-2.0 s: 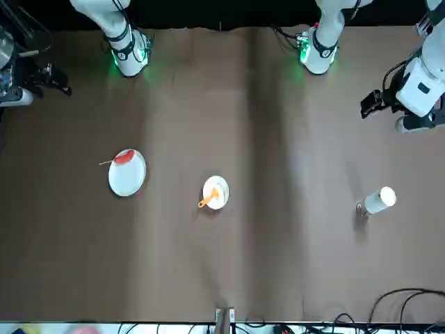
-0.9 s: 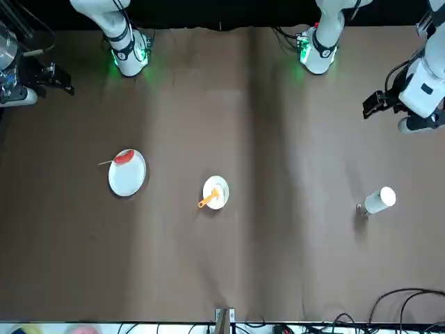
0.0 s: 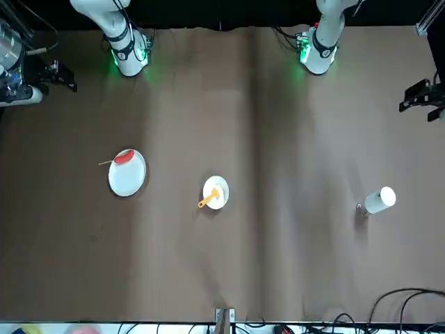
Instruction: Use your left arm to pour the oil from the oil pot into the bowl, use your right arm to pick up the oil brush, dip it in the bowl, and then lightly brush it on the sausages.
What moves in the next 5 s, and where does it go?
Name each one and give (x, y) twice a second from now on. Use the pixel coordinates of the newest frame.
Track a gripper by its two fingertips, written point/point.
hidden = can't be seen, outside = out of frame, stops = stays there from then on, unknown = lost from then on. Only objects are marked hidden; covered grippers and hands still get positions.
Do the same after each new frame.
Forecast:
left gripper: (76, 86)/(75, 91) (76, 85)/(76, 90) (77, 88)/(76, 93) (78, 91)/(77, 97) (74, 99)/(73, 104) (73, 105)/(71, 111) (78, 106)/(76, 111) (73, 107)/(71, 113) (75, 106)/(73, 112) (77, 105)/(75, 111) (81, 104)/(79, 110)
right gripper: (400, 109)/(428, 120) (402, 123)/(423, 140) (411, 136)/(428, 161) (418, 149)/(431, 183) (395, 166)/(405, 197) (379, 176)/(391, 205) (379, 179)/(391, 207) (384, 185)/(396, 214) (375, 191)/(387, 219) (367, 192)/(377, 219) (365, 194)/(374, 219)

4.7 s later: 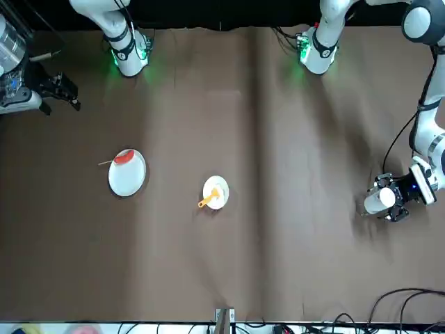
white oil pot: (378, 202) (373, 205) (368, 209) (356, 212) (334, 213) (304, 208) (274, 198) (262, 198) (249, 197) (238, 198) (237, 199)
left gripper: (80, 105)/(78, 111) (83, 103)/(81, 109) (85, 102)/(84, 107) (87, 102)/(86, 107) (88, 103)/(87, 109) (89, 103)/(87, 108) (89, 101)/(88, 107) (87, 103)/(87, 109) (86, 104)/(85, 111) (87, 108)/(86, 114) (97, 113)/(96, 120)
right gripper: (368, 191)/(378, 218) (362, 196)/(371, 220) (356, 201)/(364, 222) (344, 203)/(350, 223) (323, 203)/(327, 224) (295, 197)/(301, 219) (266, 186)/(272, 209) (252, 186)/(258, 209) (239, 186)/(244, 209) (227, 186)/(231, 209) (226, 188)/(229, 209)

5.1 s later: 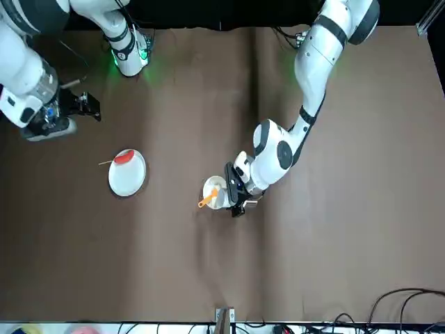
white oil pot: (236, 200) (238, 200) (240, 203) (244, 209) (251, 212) (263, 215) (290, 213) (321, 206) (355, 194) (362, 192) (362, 192)
left gripper: (99, 115)/(99, 121) (105, 126)/(105, 133) (114, 129)/(114, 136) (127, 131)/(127, 137) (151, 143)/(152, 148) (174, 160)/(175, 166) (188, 182)/(188, 187) (197, 200)/(197, 205) (203, 199)/(202, 205) stops
right gripper: (225, 188)/(228, 209) (226, 188)/(229, 211) (228, 192)/(230, 213) (234, 198)/(236, 220) (242, 202)/(246, 223) (255, 205)/(261, 226) (282, 203)/(287, 224) (312, 196)/(315, 217) (344, 186)/(347, 206) (350, 184)/(353, 205) (350, 184)/(355, 203)

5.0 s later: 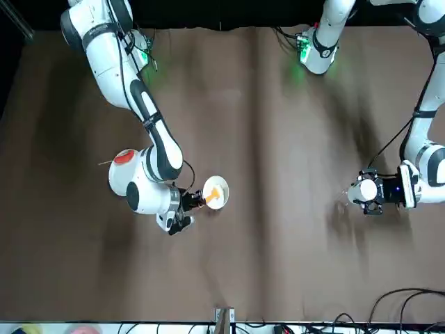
orange oil brush: (211, 197) (211, 197) (210, 197) (209, 192) (182, 179) (139, 169) (130, 165) (125, 164) (124, 164) (118, 166) (111, 169)
left gripper: (205, 199)/(205, 205) (204, 200)/(205, 205) (204, 201)/(205, 205) (202, 196)/(204, 200) (175, 185)/(176, 189) (131, 178)/(131, 181) (124, 174)/(125, 177) (120, 172)/(121, 176) (119, 172)/(120, 175) (113, 174)/(114, 177) (106, 178)/(107, 182)
right gripper: (350, 184)/(355, 203) (352, 182)/(356, 201) (352, 182)/(357, 201) (351, 178)/(357, 204) (350, 177)/(357, 205) (351, 177)/(357, 205) (352, 177)/(358, 205) (354, 177)/(361, 205) (364, 176)/(371, 204) (372, 174)/(380, 204) (357, 186)/(363, 221)

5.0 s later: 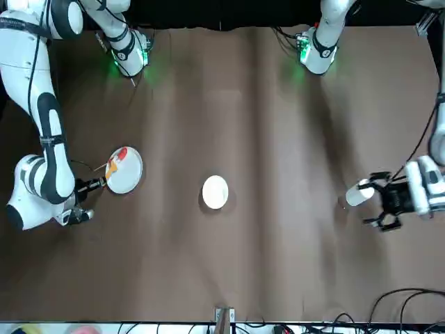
orange oil brush: (111, 169) (106, 170) (101, 172) (99, 172) (108, 169) (118, 167) (140, 165) (171, 169) (198, 188) (204, 195) (204, 197)
left gripper: (106, 178)/(107, 182) (101, 179)/(103, 182) (97, 180)/(99, 183) (96, 181)/(98, 184) (108, 179)/(112, 181) (118, 177)/(122, 179) (138, 175)/(140, 178) (165, 178)/(166, 182) (189, 192)/(189, 196) (196, 197)/(196, 202) (196, 199)/(196, 203)
right gripper: (357, 186)/(363, 221) (347, 173)/(351, 199) (338, 159)/(338, 177) (332, 143)/(331, 153) (344, 134)/(346, 143) (354, 131)/(356, 139) (359, 132)/(361, 140) (362, 125)/(364, 133) (365, 123)/(367, 131) (366, 133)/(368, 141) (359, 140)/(361, 147)

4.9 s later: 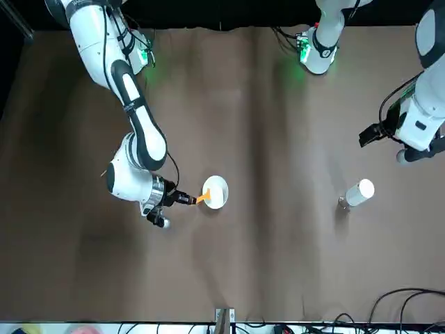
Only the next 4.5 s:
orange oil brush: (204, 197) (205, 197) (208, 199) (213, 200) stops
left gripper: (196, 199)/(195, 203) (199, 198)/(198, 203) (199, 198)/(198, 203) (188, 196)/(187, 202) (147, 186)/(145, 191) (110, 150)/(110, 156) (93, 132)/(92, 138) (80, 118)/(79, 125) (73, 112)/(71, 119) (73, 112)/(71, 118)
right gripper: (359, 139)/(362, 147) (356, 142)/(358, 149) (353, 144)/(355, 151) (353, 144)/(354, 152) stops

